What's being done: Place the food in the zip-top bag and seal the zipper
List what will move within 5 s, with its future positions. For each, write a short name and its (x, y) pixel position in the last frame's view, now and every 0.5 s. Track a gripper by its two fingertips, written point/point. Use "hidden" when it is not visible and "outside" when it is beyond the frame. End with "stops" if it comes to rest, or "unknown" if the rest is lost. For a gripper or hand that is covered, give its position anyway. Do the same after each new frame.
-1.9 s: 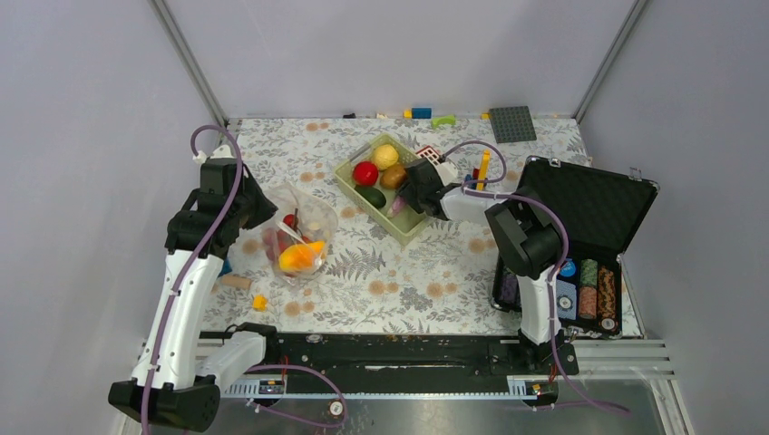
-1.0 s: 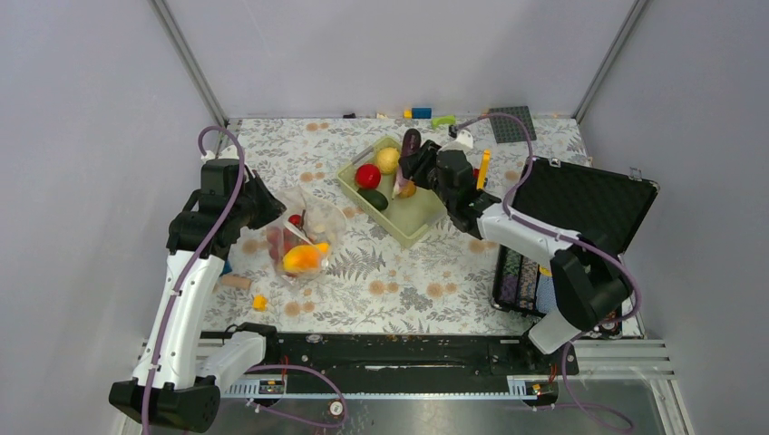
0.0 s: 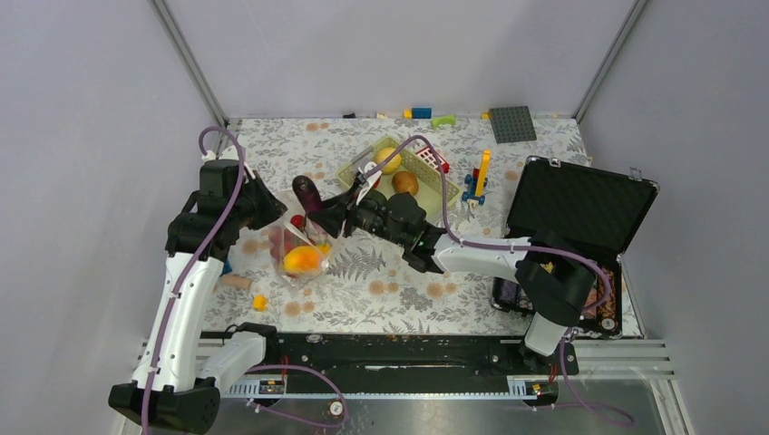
clear zip-top bag: (304, 234) (305, 235) (306, 236) (315, 238) (319, 240) (318, 236) stops
purple eggplant: (311, 203) (308, 214) (305, 223) (312, 229) (308, 232) (306, 227) (299, 223) stops
orange-yellow mango: (305, 258) (305, 260) (304, 261) (315, 261) (323, 263) (313, 259) stops
robot's right gripper: (309, 214)/(318, 204) (310, 235)/(318, 224) (305, 234)/(316, 225) (320, 233)/(334, 228) (316, 233)/(346, 215) (336, 208)/(365, 189) (386, 173)/(417, 174) (390, 176)/(420, 179) (387, 177)/(416, 182) (390, 184)/(416, 188) (400, 180)/(428, 183)

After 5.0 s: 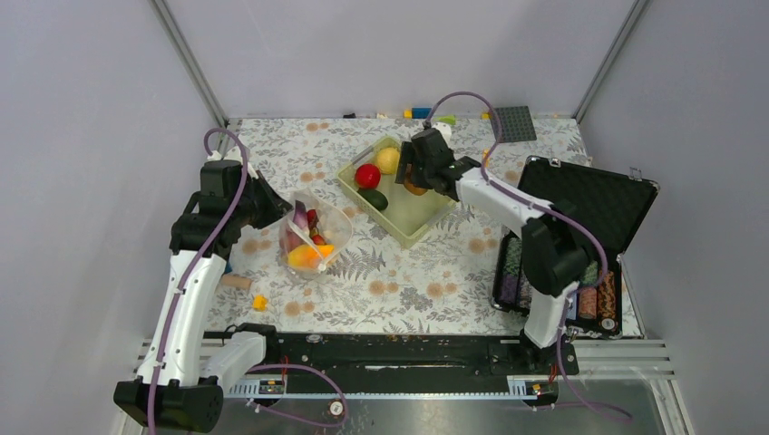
brown potato: (416, 181) (394, 179) (328, 218) (324, 219) (324, 224) (327, 235) (330, 242) stops
robot's right gripper: (400, 177)/(428, 181) (379, 178)/(405, 175) (321, 228)/(335, 213) (310, 222)/(332, 215) (307, 224)/(333, 219) (312, 230)/(341, 221) (333, 194)/(362, 183) (362, 154)/(391, 160) (360, 163)/(387, 172) (358, 170)/(381, 181) (359, 170)/(379, 181)

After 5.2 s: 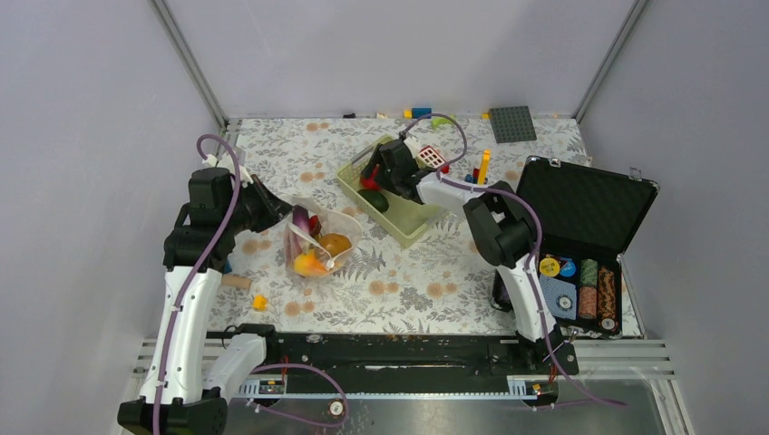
red tomato: (371, 179) (363, 185) (345, 193) (321, 213) (313, 216) (309, 222) stops
robot's right gripper: (363, 173)/(384, 183) (377, 161)/(398, 169) (344, 188)/(360, 181) (316, 226)/(329, 208) (305, 226)/(326, 210) (299, 228)/(327, 209) (314, 207)/(344, 189) (363, 167)/(395, 167) (366, 183)/(397, 185) (368, 195)/(398, 198) (368, 199)/(397, 202)

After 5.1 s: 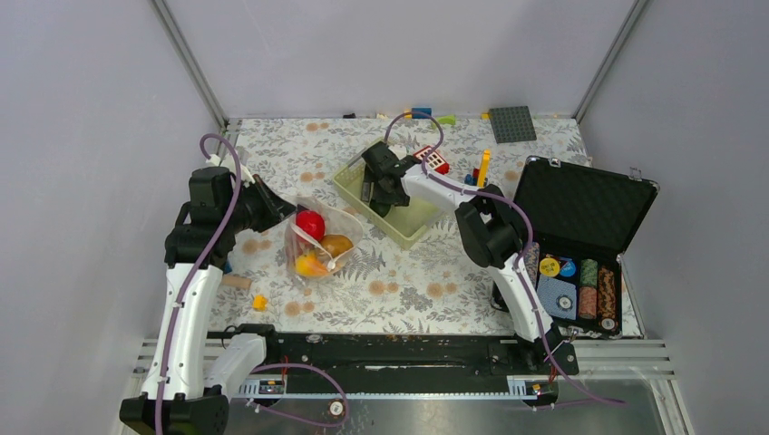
dark green avocado: (381, 202) (371, 207) (351, 220) (334, 229) (337, 227) (339, 229) (343, 235) (347, 232) (346, 231) (343, 233) (336, 236)
robot's right gripper: (369, 201)/(395, 204) (377, 202)/(396, 204) (351, 184)/(365, 179) (323, 238)/(333, 223) (324, 216)/(341, 207) (314, 224)/(337, 213) (314, 228)/(343, 211) (333, 211)/(363, 193) (365, 220)/(389, 212) (359, 233)/(373, 229) (352, 229)/(352, 229)

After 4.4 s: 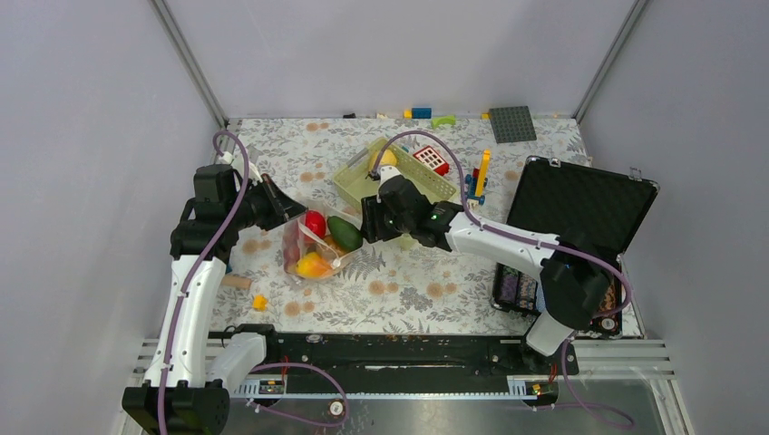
dark green avocado: (344, 233) (339, 235) (314, 238) (317, 246) (320, 252) (325, 251) stops
orange-yellow mango: (315, 266) (312, 264) (348, 254) (339, 259) (332, 264) stops
robot's left gripper: (305, 208)/(305, 208) (298, 208)/(298, 207) (284, 210)/(284, 210) (306, 216)/(307, 216) (298, 212)/(299, 212) (298, 212)/(298, 212) (302, 212)/(303, 211) stops
robot's right gripper: (361, 233)/(376, 228) (354, 231)/(354, 231) (329, 207)/(329, 207) (335, 221)/(335, 221) (339, 223)/(345, 221) (344, 180)/(376, 170) (371, 149)/(401, 157) (370, 146)/(394, 162) (375, 155)/(396, 174) (375, 157)/(389, 171) (381, 162)/(395, 175)

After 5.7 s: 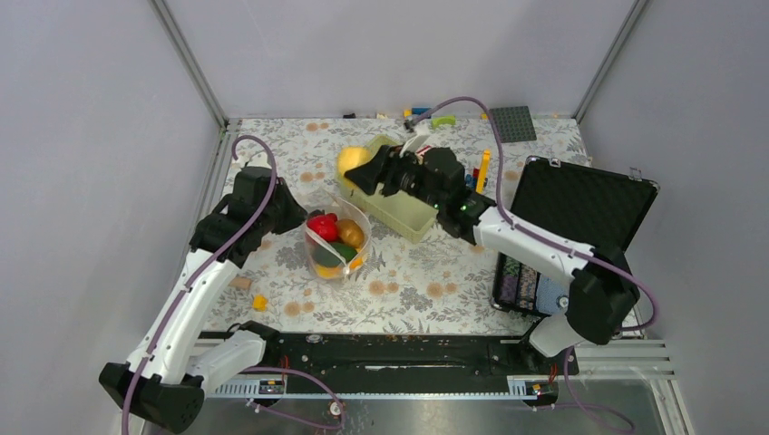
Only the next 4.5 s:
clear zip-top bag: (336, 237) (338, 238) (338, 238) (338, 238) (338, 238) (344, 241) (368, 257) (386, 270) stops
purple eggplant: (317, 225) (316, 226) (316, 226) (315, 226) (315, 226) (326, 229) (358, 238) hidden hidden hidden
brown potato: (350, 233) (351, 233) (347, 228) (346, 228) (345, 228) (351, 230) (382, 249) (401, 257) stops
red tomato: (322, 228) (321, 229) (321, 230) (321, 231) (322, 233) (330, 238) (356, 251) (368, 264) stops
dark green avocado: (333, 255) (334, 256) (333, 257) (334, 258) (336, 260) (343, 264) (360, 284) (381, 291) (386, 288) (387, 287)
yellow pear: (354, 165) (334, 217) (349, 232) (351, 232) (352, 233) (358, 238) (378, 257) (392, 263) (390, 258) (391, 256)
orange-yellow mango: (338, 266) (339, 266) (339, 266) (339, 266) (339, 267) (344, 271) (371, 288) (395, 296) (401, 291) (404, 290)
robot's left gripper: (305, 213)/(306, 212) (304, 214)/(305, 214) (304, 214)/(305, 213) (304, 214)/(305, 213) (305, 214)/(305, 214) (318, 216)/(319, 216) (363, 229)/(364, 229) (344, 235)/(373, 239) (335, 268)/(361, 278) (331, 287)/(362, 289)
robot's right gripper: (348, 173)/(364, 169) (332, 231)/(348, 216) (334, 238)/(360, 215) (340, 228)/(366, 203) (364, 224)/(384, 215) (370, 230)/(370, 230) (392, 257)/(392, 257) (408, 253)/(408, 253) (407, 236)/(407, 236) (407, 236)/(407, 236)

